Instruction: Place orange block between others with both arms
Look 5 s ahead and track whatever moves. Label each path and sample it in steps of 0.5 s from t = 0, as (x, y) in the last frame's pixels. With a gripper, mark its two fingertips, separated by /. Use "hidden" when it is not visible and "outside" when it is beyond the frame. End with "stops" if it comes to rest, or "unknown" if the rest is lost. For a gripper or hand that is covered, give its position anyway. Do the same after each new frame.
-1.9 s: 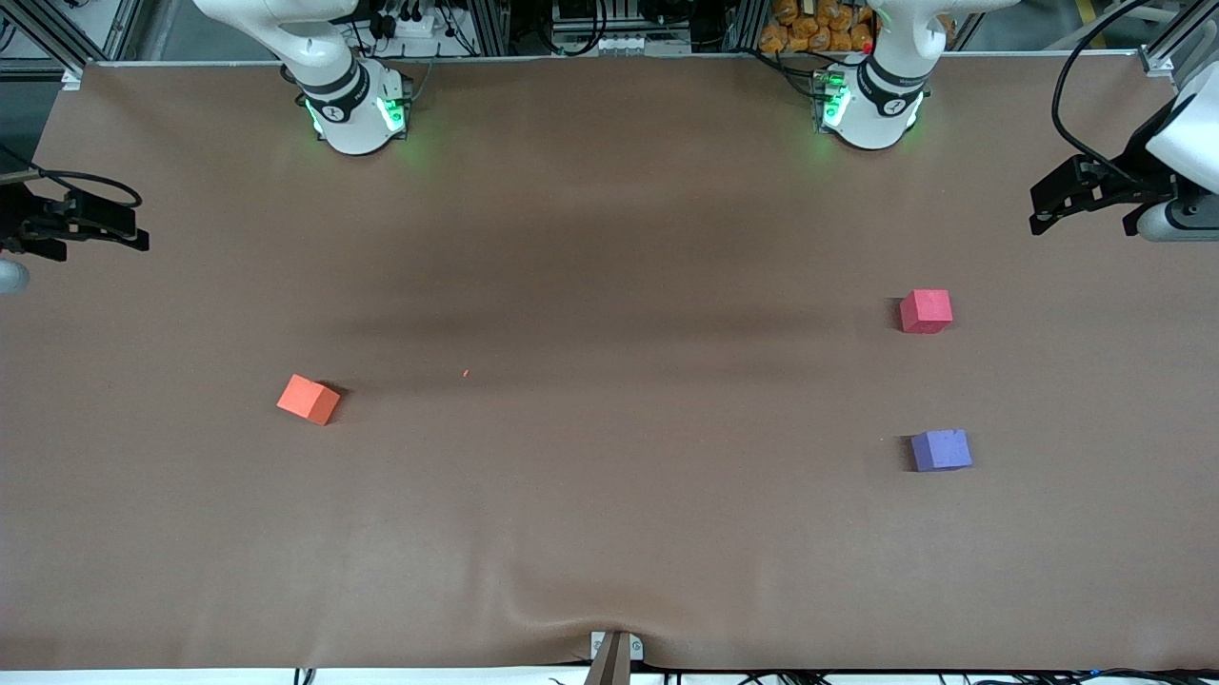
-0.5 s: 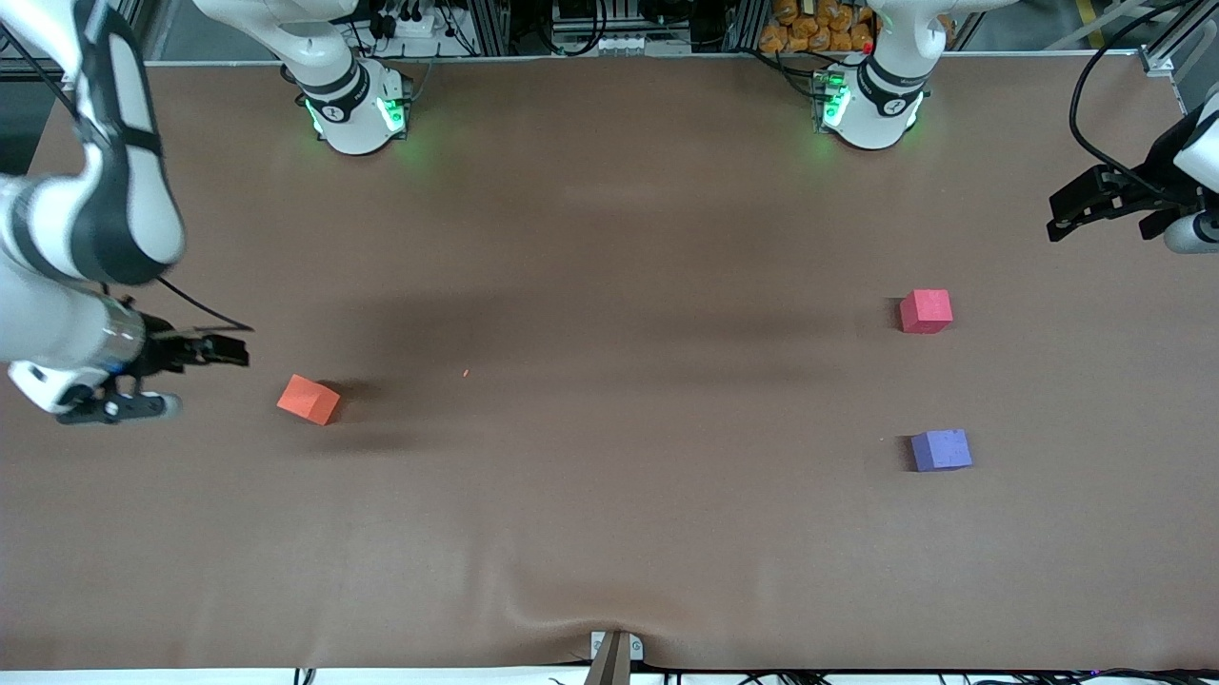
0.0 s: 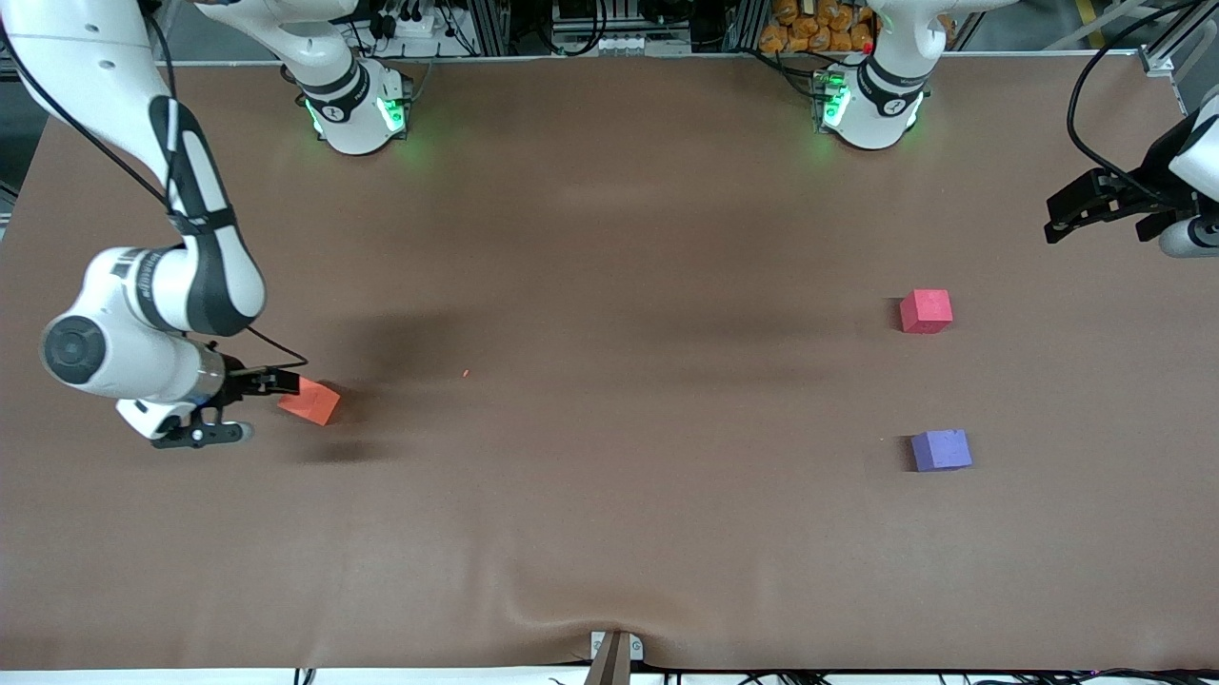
orange block: (309, 400) (309, 400) (309, 400) (308, 406) (307, 422) (434, 399) (547, 361) (599, 342) (622, 340) stops
robot's left gripper: (1051, 237)/(1135, 234) (1047, 238)/(1131, 235) (1040, 239)/(1124, 237) (1035, 246)/(1118, 245) (1032, 246)/(1116, 246) (1024, 252)/(1107, 253) (1021, 254)/(1104, 255) (1022, 255)/(1105, 255) (1019, 261)/(1102, 261) (1003, 259)/(1085, 261) (992, 260)/(1073, 264)
robot's right gripper: (240, 395)/(293, 389) (268, 398)/(317, 402) (275, 393)/(318, 409) (287, 391)/(321, 406) (288, 413)/(314, 424) (415, 404)/(447, 403) (532, 352)/(561, 347) (591, 329)/(621, 327) (608, 333)/(641, 333) (605, 339)/(653, 338) (552, 326)/(609, 323)

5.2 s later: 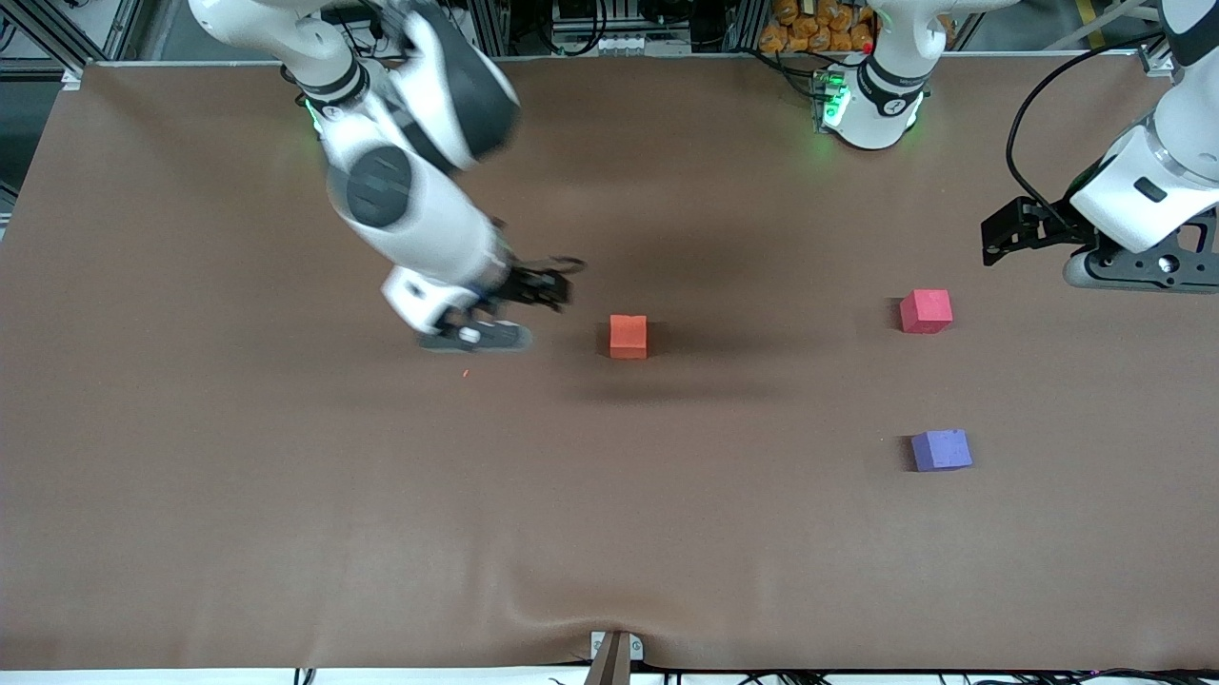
orange block: (627, 337) (627, 337) (627, 337) (627, 337) (627, 337) (627, 337) (627, 337) (632, 339) (748, 381) (823, 385) (899, 390)
robot's left gripper: (988, 259)/(1069, 264) (948, 261)/(1027, 269) (771, 292)/(840, 293) (619, 307)/(675, 306) (594, 314)/(646, 316) (596, 322)/(646, 323) (598, 332)/(646, 329) (616, 337)/(647, 333) (725, 381)/(760, 375) (912, 384)/(947, 384) (940, 386)/(972, 388)
robot's right gripper: (489, 304)/(551, 302) (243, 217)/(315, 219) (77, 217)/(156, 212) (61, 237)/(140, 231) (48, 238)/(126, 234) (37, 237)/(116, 233) (42, 238)/(120, 233) (52, 234)/(131, 228) (55, 226)/(133, 221) (58, 221)/(135, 216) (50, 211)/(128, 208)

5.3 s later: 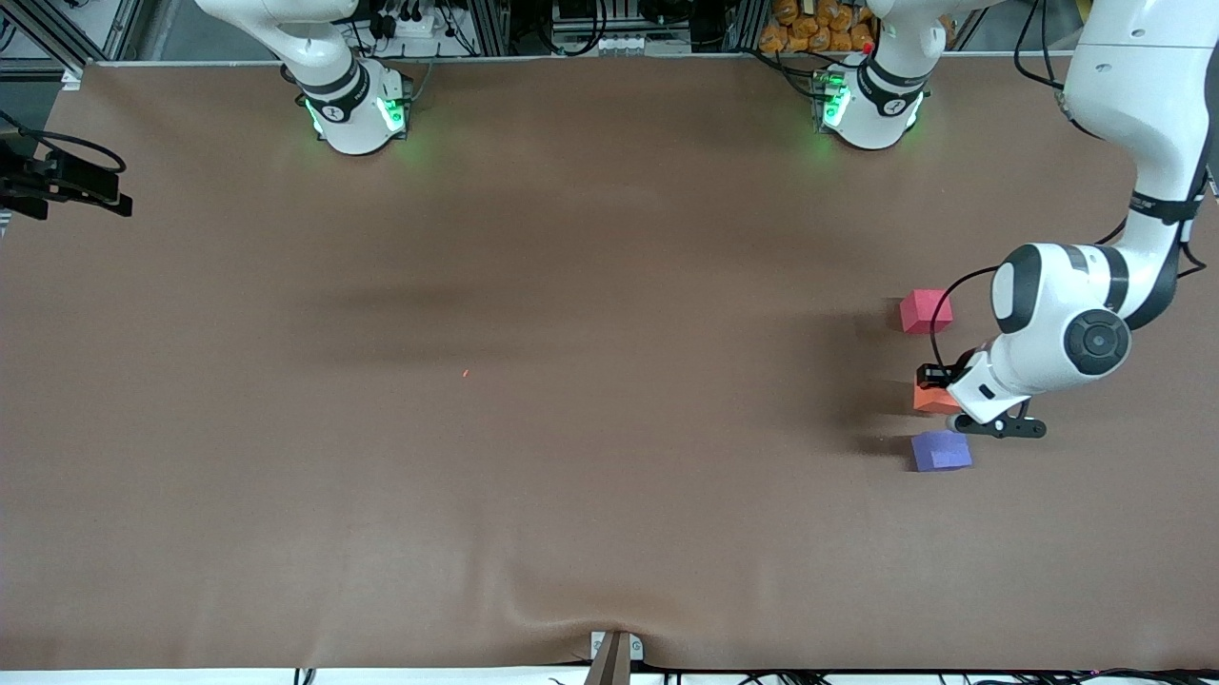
robot's left gripper: (925, 384)/(956, 386) (917, 378)/(947, 376) (916, 378)/(949, 377) (946, 401)/(1005, 396) (992, 377)/(1069, 372) (997, 345)/(1078, 339) (1000, 319)/(1081, 313) (995, 277)/(1075, 270) (1009, 249)/(1089, 242) (1004, 243)/(1083, 236) (1008, 237)/(1087, 231)

